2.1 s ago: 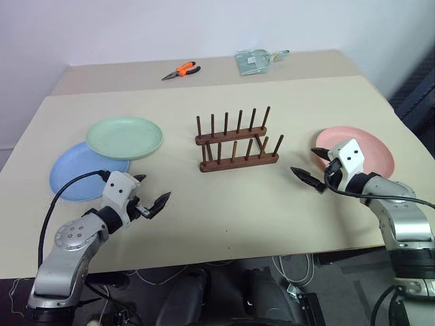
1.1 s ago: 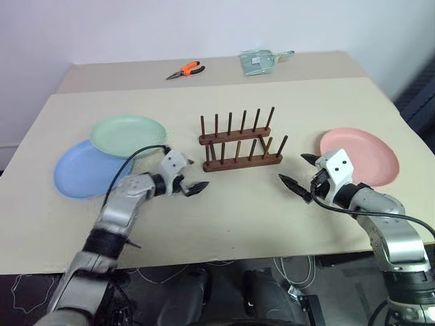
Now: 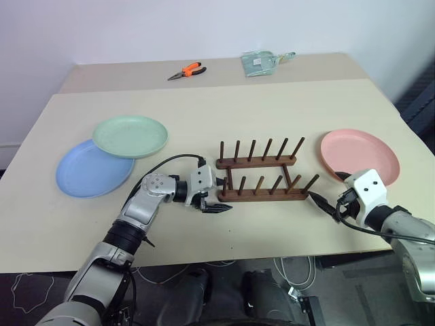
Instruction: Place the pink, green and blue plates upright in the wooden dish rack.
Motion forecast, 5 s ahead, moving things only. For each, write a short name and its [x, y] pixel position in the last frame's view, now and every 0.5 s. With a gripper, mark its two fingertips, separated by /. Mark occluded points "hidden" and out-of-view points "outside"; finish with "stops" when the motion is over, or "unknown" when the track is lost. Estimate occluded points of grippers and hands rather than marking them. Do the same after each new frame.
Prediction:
wooden dish rack: [264, 173] [261, 173] [256, 160] [249, 143] [249, 138] stops
pink plate: [356, 156] [356, 156] [356, 156] [356, 156] [356, 156] [347, 114] [320, 77] [293, 86] [290, 91] [287, 111] [288, 111]
left gripper: [227, 182]/[233, 207] [213, 213]/[214, 217] [219, 195]/[220, 198] [217, 171]/[219, 174] [221, 176]/[223, 178] [225, 183]/[226, 185] [223, 181]/[225, 184] [221, 180]/[222, 182] [221, 181]/[223, 184] [211, 173]/[219, 179] [141, 134]/[167, 144]
right gripper: [308, 192]/[335, 173] [311, 210]/[313, 206] [291, 193]/[293, 191] [278, 172]/[281, 170] [307, 173]/[317, 164] [321, 129]/[327, 126] [308, 84]/[314, 83] [293, 82]/[298, 81] [294, 80]/[298, 79] [298, 84]/[308, 78] [286, 96]/[314, 65]

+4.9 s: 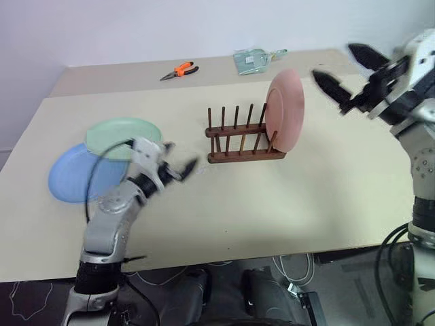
green plate: [126, 138] [131, 134] [142, 125] [191, 79] [206, 83] [239, 51] [261, 63] [263, 102] [260, 112] stops
left gripper: [173, 143]/[198, 158] [85, 119]/[109, 118] [107, 127]/[117, 127] [154, 88]/[159, 91] [180, 76]/[184, 79] [118, 85]/[145, 85] [154, 129]/[179, 139] [184, 151]/[205, 165] [147, 158]/[170, 166] [74, 162]/[103, 158] [47, 181]/[65, 174]
right gripper: [312, 71]/[348, 45] [230, 153]/[243, 113] [223, 164]/[235, 127] [212, 149]/[221, 111] [219, 125]/[219, 114] [240, 95]/[248, 93] [248, 95]/[256, 95] [250, 119]/[258, 119] [227, 134]/[248, 112] [200, 145]/[212, 106] [185, 159]/[191, 116]

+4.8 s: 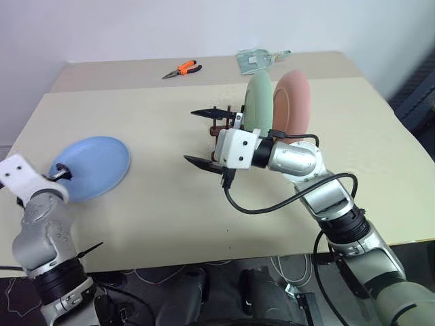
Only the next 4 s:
blue plate: [89, 168] [95, 166] [163, 92] [188, 95] [197, 76] [214, 77] [217, 90] [220, 103] [223, 113]
left gripper: [33, 178]/[59, 164] [69, 187]/[73, 187] [121, 90]/[125, 94] [149, 88]/[152, 92] [152, 124]/[167, 131] [160, 154]/[183, 164] [162, 154]/[185, 164] [164, 155]/[187, 165] [160, 153]/[184, 164]
right gripper: [184, 156]/[190, 112] [186, 164]/[193, 123] [189, 156]/[192, 115] [191, 139]/[188, 133] [194, 109]/[198, 105] [205, 88]/[216, 86] [221, 84]/[240, 71] [236, 80]/[263, 56] [292, 68]/[332, 35]

